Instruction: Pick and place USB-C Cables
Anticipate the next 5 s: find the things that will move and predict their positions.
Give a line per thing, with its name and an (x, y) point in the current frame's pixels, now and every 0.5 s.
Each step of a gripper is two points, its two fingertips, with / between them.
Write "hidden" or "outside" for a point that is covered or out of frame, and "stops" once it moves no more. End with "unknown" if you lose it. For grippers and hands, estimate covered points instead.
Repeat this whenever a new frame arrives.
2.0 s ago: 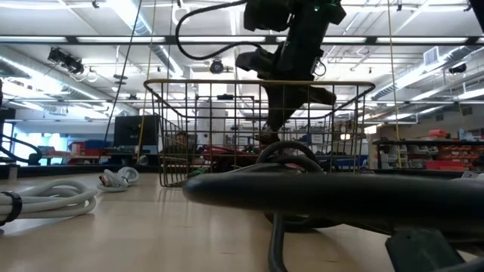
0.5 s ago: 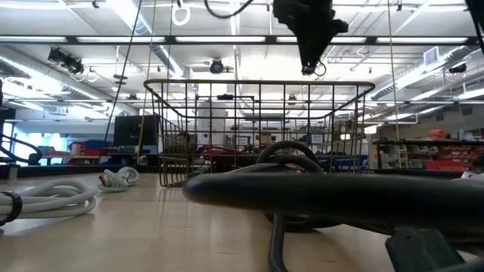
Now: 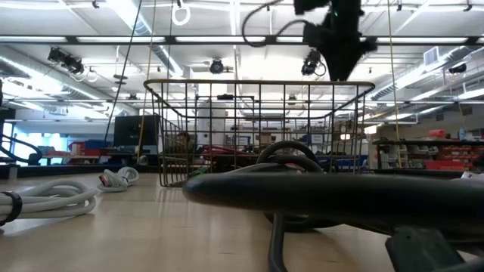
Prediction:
black cable bundle: hidden hidden hidden hidden hidden hidden (293, 57) (282, 71) (271, 86) (263, 105) (270, 136)
robot's right gripper: (334, 86)/(341, 87) (370, 140)/(379, 142) (356, 154)/(368, 156) (353, 171)/(367, 171) (355, 175)/(363, 175) (349, 141)/(350, 141) (305, 41)/(305, 41) (295, 58)/(295, 59) (313, 93)/(313, 93) (310, 98)/(309, 99) (308, 96)/(305, 100)

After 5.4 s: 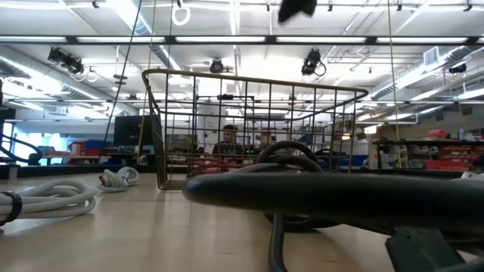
robot's right gripper: (281, 13)/(281, 20) outside outside outside outside outside outside outside outside outside outside

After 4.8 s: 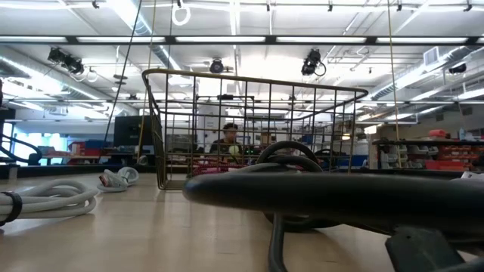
purple cable bundle: hidden hidden hidden (299, 41) (295, 67) (290, 92) (270, 123) (242, 151) (231, 165) stops
robot's left gripper: outside outside outside outside outside outside outside outside outside (176, 19)/(183, 19) (192, 51)/(192, 51)
robot's right gripper: outside outside outside (259, 26)/(258, 27) (255, 24)/(255, 25) (261, 71)/(260, 71) (252, 93)/(251, 93) (248, 84)/(241, 86) outside outside outside

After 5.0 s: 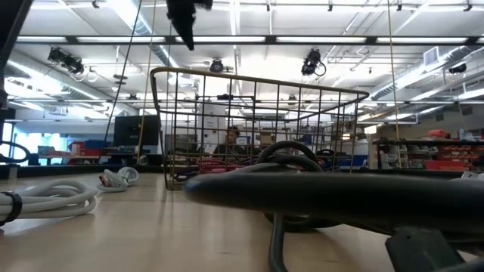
robot's left gripper: (192, 51)/(192, 51) (200, 95)/(201, 91) (202, 118)/(208, 117) (208, 115)/(214, 115) (209, 91)/(214, 91) (204, 56)/(213, 52) outside outside outside outside/(42, 133) outside

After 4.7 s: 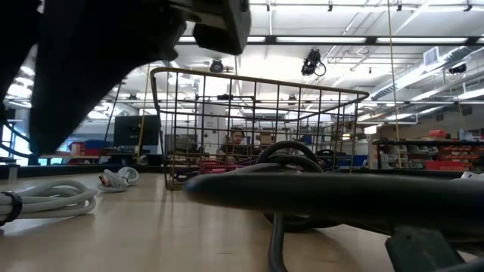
white cable bundle with black strap: (42, 201) (42, 201) (48, 196) (131, 99) (220, 15) (239, 39) (254, 64) (263, 95) (262, 134) (261, 165) (261, 165)
robot's left gripper: outside/(33, 148) outside outside (98, 97)/(107, 99) outside (262, 39)/(263, 37) (253, 63)/(253, 62) (258, 95)/(257, 93) (259, 101)/(262, 93) (279, 94)/(291, 82) (281, 14)/outside

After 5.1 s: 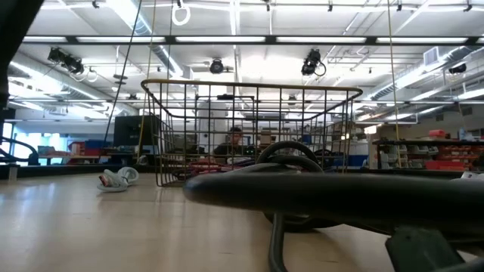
gray cable bundle: hidden hidden hidden hidden hidden hidden (437, 161) (393, 34) hidden hidden (265, 54)
robot's right gripper: outside outside/(454, 7) (414, 61)/(420, 75) (436, 129)/(447, 142) (442, 184)/(458, 193) (445, 196)/(455, 199) outside (398, 11)/(399, 12) outside outside (308, 59)/(307, 60)

